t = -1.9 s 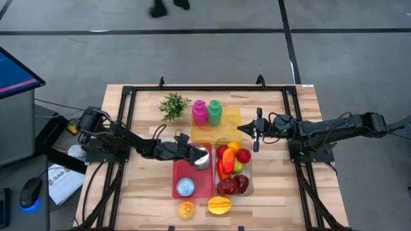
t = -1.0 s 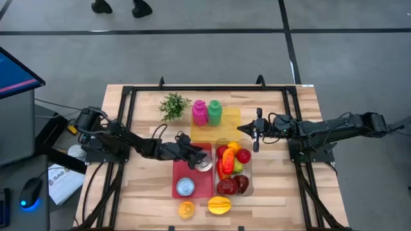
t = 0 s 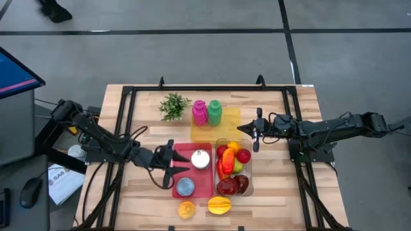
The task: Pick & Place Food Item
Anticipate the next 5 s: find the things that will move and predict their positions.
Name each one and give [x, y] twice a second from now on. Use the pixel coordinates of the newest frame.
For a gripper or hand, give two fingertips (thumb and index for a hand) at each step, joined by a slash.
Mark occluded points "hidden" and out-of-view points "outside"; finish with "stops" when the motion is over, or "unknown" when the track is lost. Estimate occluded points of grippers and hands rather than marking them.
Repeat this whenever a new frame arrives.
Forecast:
yellow pear: [186, 210] [186, 210] [186, 210] [186, 210] [186, 210] [186, 210] [186, 210] [188, 208] [190, 207] [196, 196] [219, 158]
robot's left gripper: [191, 161]/[190, 168] [190, 175]/[188, 182] [194, 197]/[192, 203] [195, 215]/[193, 221] [199, 206]/[196, 216] [195, 204]/[188, 220] [191, 206]/[186, 220] [191, 208]/[186, 219] [188, 210]/[186, 215] [198, 194]/[196, 200] [218, 154]/[218, 159]

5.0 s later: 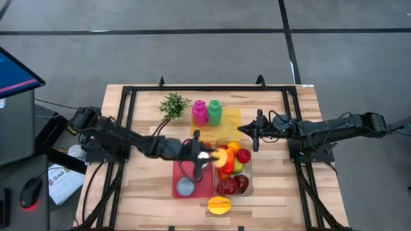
yellow pear: [219, 158] [223, 146] stops
robot's left gripper: [218, 154]/[218, 159] [224, 141]/[225, 145] [222, 141]/[224, 148] [223, 135]/[224, 152] [213, 168]/[211, 181] [213, 195]/[211, 206] [218, 203]/[217, 214] [214, 203]/[213, 214] [215, 198]/[215, 209] [215, 201]/[214, 212] [212, 206]/[210, 218]
robot's right gripper: [238, 128]/[238, 128] [237, 131]/[237, 131] [237, 131]/[237, 131] [237, 131]/[237, 131] [237, 137]/[237, 137] stops

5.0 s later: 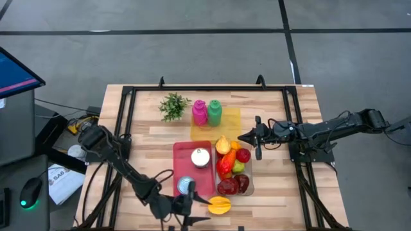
yellow starfruit: [220, 205] [220, 205] [220, 205] [221, 203] [229, 193] [236, 182] [241, 175] [241, 173] stops
robot's left gripper: [212, 206]/[210, 218] [219, 216]/[218, 226] [220, 203]/[221, 211] [217, 202]/[218, 210] [217, 210]/[217, 210] [225, 195]/[225, 195] [239, 172]/[239, 172] [239, 171]/[239, 171] [237, 169]/[237, 174] [236, 169]/[236, 178] [228, 164]/[228, 167]
robot's right gripper: [238, 138]/[238, 138] [238, 139]/[238, 139] [239, 140]/[239, 140] [239, 140]/[239, 140] [239, 140]/[239, 140] [240, 137]/[240, 137] [243, 128]/[243, 128] [243, 129]/[243, 129] [243, 129]/[243, 129] [243, 129]/[243, 129] [249, 130]/[249, 130]

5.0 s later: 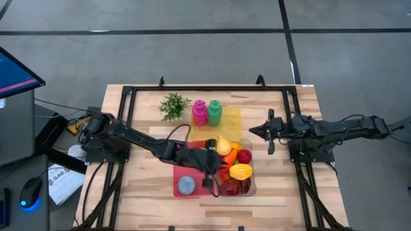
robot's left gripper: [228, 164]/[228, 167] [201, 154]/[201, 155] [179, 132]/[179, 133] [164, 133]/[164, 133] [150, 131]/[150, 132] [150, 131]/[150, 132] [150, 131]/[150, 132] [150, 131]/[150, 132] [151, 133]/[151, 134] [160, 139]/[160, 140] [163, 141]/[163, 142]
robot's right gripper: [249, 130]/[249, 130] [254, 136]/[254, 136] [254, 136]/[254, 136] [262, 136]/[262, 136] [271, 133]/[271, 133] [274, 133]/[274, 133] [275, 132]/[275, 132] [262, 141]/[262, 141] [259, 143]/[259, 143] stops

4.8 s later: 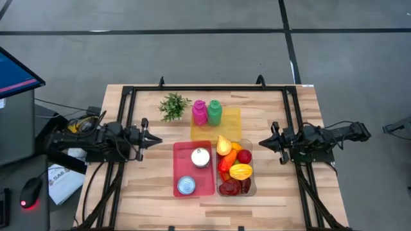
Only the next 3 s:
tattooed human hand: outside outside outside outside [9, 205]/[22, 196] [17, 192]/[26, 184] [17, 193]/[25, 184]

